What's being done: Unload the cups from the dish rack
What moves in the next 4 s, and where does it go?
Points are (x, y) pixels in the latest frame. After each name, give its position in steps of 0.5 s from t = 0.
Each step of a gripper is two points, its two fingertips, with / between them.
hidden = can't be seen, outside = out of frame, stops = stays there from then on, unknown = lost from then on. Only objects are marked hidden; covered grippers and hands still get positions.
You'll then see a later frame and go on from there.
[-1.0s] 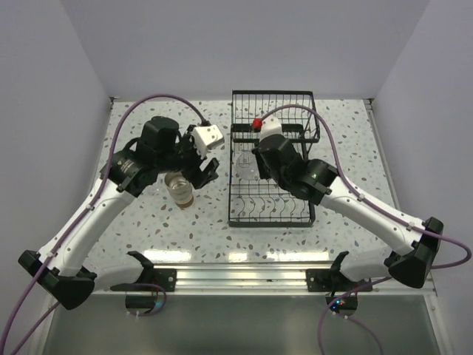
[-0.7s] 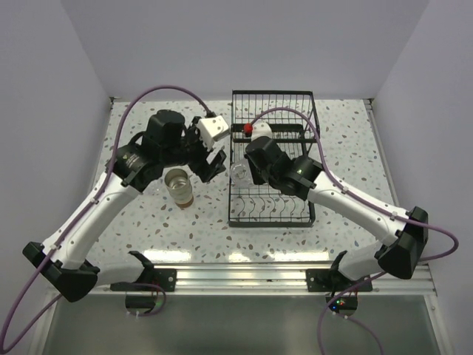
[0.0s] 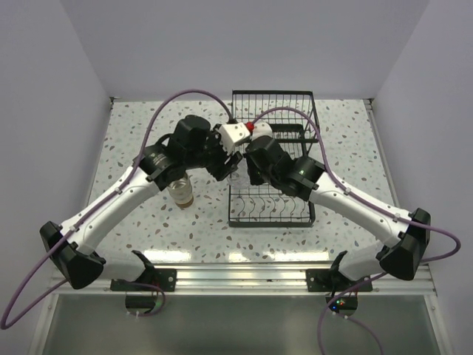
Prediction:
clear plastic cup: (239, 175) (226, 165) (212, 155) (141, 123) (138, 152) (142, 161) (146, 169) stops
robot's left gripper: (227, 152)/(237, 168) (235, 156)/(235, 156) (208, 144)/(208, 144) (130, 110)/(130, 110) (130, 147)/(130, 147) (133, 153)/(133, 153) (137, 162)/(137, 162) (133, 161)/(142, 164) (106, 146)/(132, 151)
robot's right gripper: (250, 170)/(251, 170) (248, 167)/(250, 167) (247, 161)/(266, 154) (251, 170)/(272, 161) (252, 175)/(272, 166) (253, 177)/(273, 168) (254, 178)/(274, 169) (254, 180)/(276, 170) (276, 172)/(303, 168)

